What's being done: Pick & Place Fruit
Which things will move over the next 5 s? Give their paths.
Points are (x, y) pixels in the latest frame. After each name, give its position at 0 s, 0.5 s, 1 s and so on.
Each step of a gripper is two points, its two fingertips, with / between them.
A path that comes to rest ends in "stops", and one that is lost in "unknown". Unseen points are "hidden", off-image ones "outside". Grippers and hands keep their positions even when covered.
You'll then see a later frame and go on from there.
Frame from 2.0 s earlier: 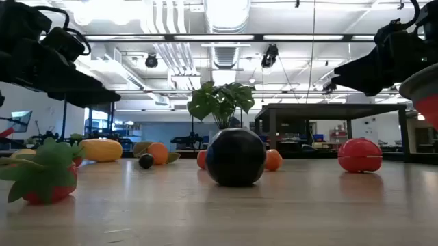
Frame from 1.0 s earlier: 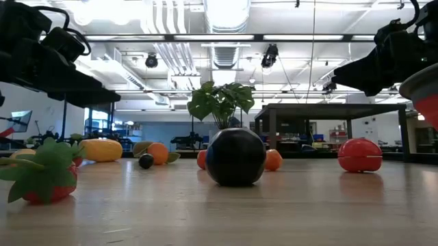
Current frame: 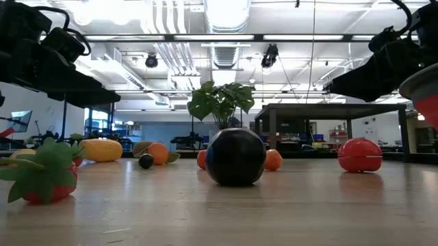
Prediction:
robot's right gripper: (333, 83)/(329, 91) (330, 43)/(329, 56) (340, 13)/(336, 33) (342, 1)/(336, 22) (334, 23)/(331, 39) (352, 29)/(345, 44) (398, 13)/(383, 29) outside/(420, 69) outside/(427, 92) outside/(434, 106) outside

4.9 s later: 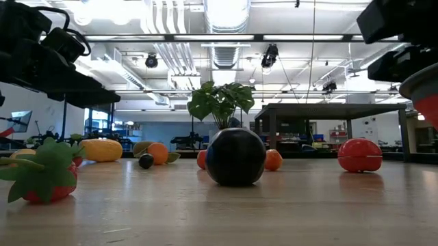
red colander with grey rim: (430, 97) (416, 69) (403, 41) (341, 28) (299, 56) (285, 81) (285, 88) (289, 90) (293, 89) stops
robot's right gripper: outside outside (422, 42)/(420, 43) (344, 21)/(344, 22) (316, 51)/(316, 51) (307, 73)/(307, 74) (305, 84)/(306, 85) (314, 87)/(315, 88) (312, 87)/(314, 89) (308, 86)/(313, 91) (301, 64)/(307, 70)

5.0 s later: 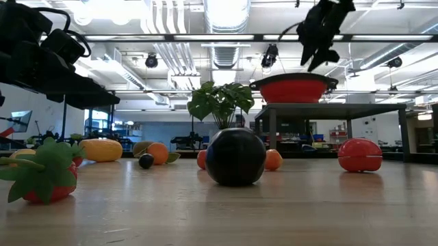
robot's right gripper: (301, 64)/(307, 70) (295, 22)/(297, 29) outside/(310, 9) outside/(318, 20) (356, 33)/(341, 51) (367, 68)/(350, 83) (363, 91)/(346, 103) (367, 134)/(347, 134) (365, 165)/(344, 157) (369, 175)/(346, 165) (368, 174)/(351, 167)

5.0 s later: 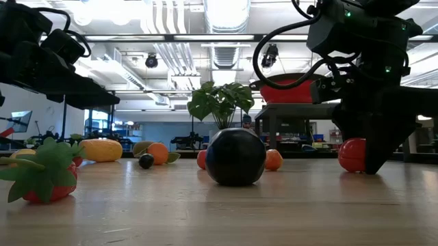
red toy tomato: (359, 155) (359, 155) (338, 107) (316, 57) (305, 40) (300, 66) hidden hidden hidden hidden hidden
robot's right gripper: (368, 174)/(351, 167) (368, 171)/(349, 164) (350, 132)/(331, 130) (314, 62)/(307, 64) (298, 40)/(301, 43) (293, 72)/(298, 74) (289, 90)/(294, 91) (289, 97)/(294, 98) (290, 74)/(295, 77) (300, 40)/(302, 47) (310, 5)/(305, 16)

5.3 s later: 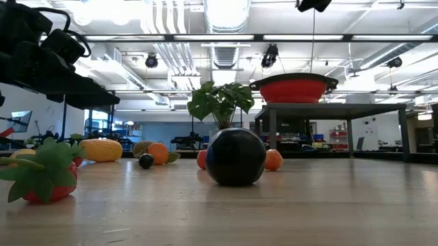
robot's right gripper: outside/(301, 10) (304, 16)/(297, 24) (300, 35)/(291, 46) (292, 62)/(282, 70) (285, 111)/(271, 114) (279, 137)/(264, 137) (274, 142)/(262, 141) (276, 151)/(263, 149) (274, 161)/(263, 159) (274, 170)/(265, 166) (273, 169)/(267, 167)

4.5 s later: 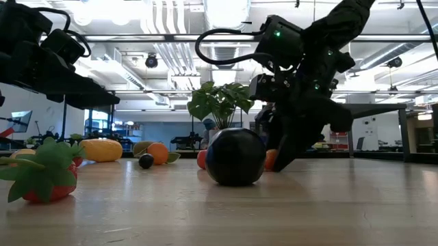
small orange toy fruit: (272, 160) (274, 160) (276, 148) (273, 95) (274, 57) hidden hidden hidden hidden hidden hidden
robot's right gripper: (274, 170)/(265, 166) (273, 169)/(267, 167) (274, 165)/(267, 163) (268, 97)/(265, 98) (269, 50)/(270, 52) (280, 78)/(282, 79) (282, 97)/(285, 97) (283, 94)/(287, 94) (284, 79)/(289, 80) (295, 48)/(297, 51) (325, 28)/(324, 31)

